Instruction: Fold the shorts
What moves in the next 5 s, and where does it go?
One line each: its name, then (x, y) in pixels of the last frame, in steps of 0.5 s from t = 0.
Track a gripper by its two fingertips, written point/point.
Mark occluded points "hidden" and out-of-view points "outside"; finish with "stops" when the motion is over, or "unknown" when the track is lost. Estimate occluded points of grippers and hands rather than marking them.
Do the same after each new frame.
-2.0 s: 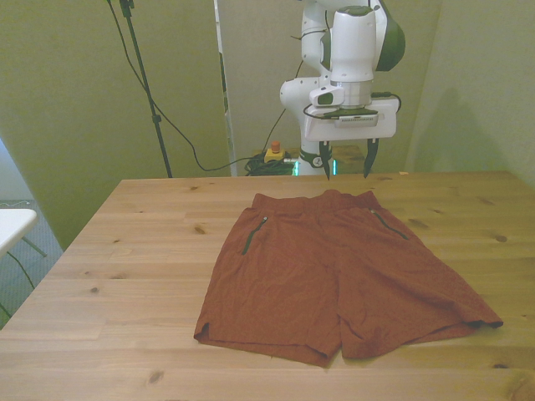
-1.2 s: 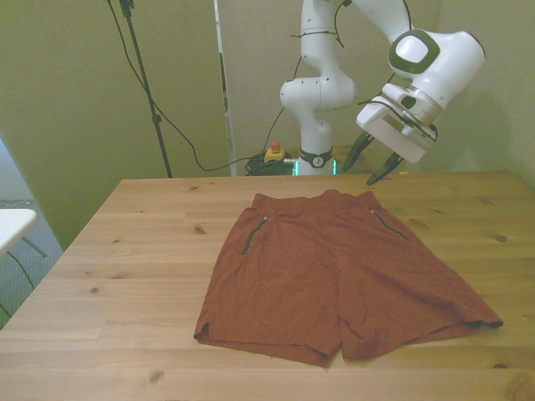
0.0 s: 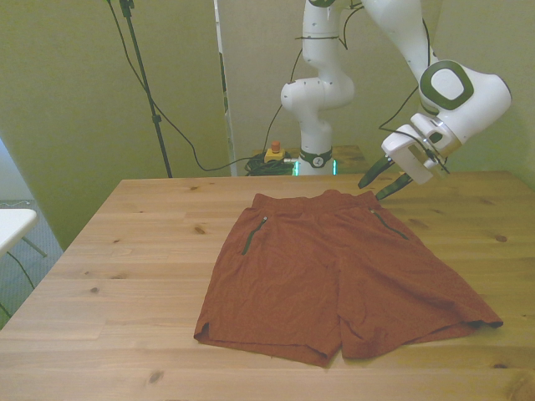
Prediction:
rust-orange shorts: (329, 281) (329, 281) (329, 281) (329, 281) (330, 280) (332, 276) (326, 268) (315, 267) (308, 270) stops
gripper: (362, 185)/(377, 196) (359, 189)/(374, 199) (361, 193)/(370, 199) (364, 197)/(367, 199) (372, 189)/(372, 189) (369, 172)/(369, 172) (336, 156)/(336, 156) (300, 160)/(300, 160) (282, 181)/(282, 181) (280, 184)/(280, 184) (260, 180)/(269, 182)

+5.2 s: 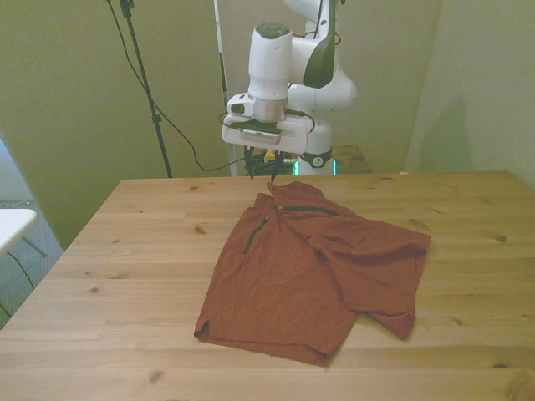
rust-orange shorts: (305, 272) (305, 272) (305, 272) (305, 272) (305, 272) (305, 272) (304, 272) (303, 272) (298, 273) (288, 278) (278, 283)
gripper: (255, 174)/(270, 177) (320, 175)/(345, 184) (379, 211)/(394, 220) (387, 227)/(402, 234) (386, 233)/(403, 240) (392, 238)/(402, 241) (385, 246)/(388, 247) (382, 248)/(382, 248) (358, 221)/(358, 221) (292, 210)/(292, 210) (240, 223)/(240, 223)

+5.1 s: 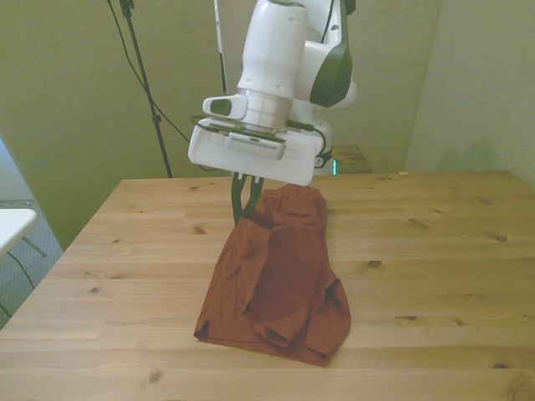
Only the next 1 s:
gripper: (237, 226)/(237, 226) (195, 219)/(205, 220) (222, 184)/(247, 182)

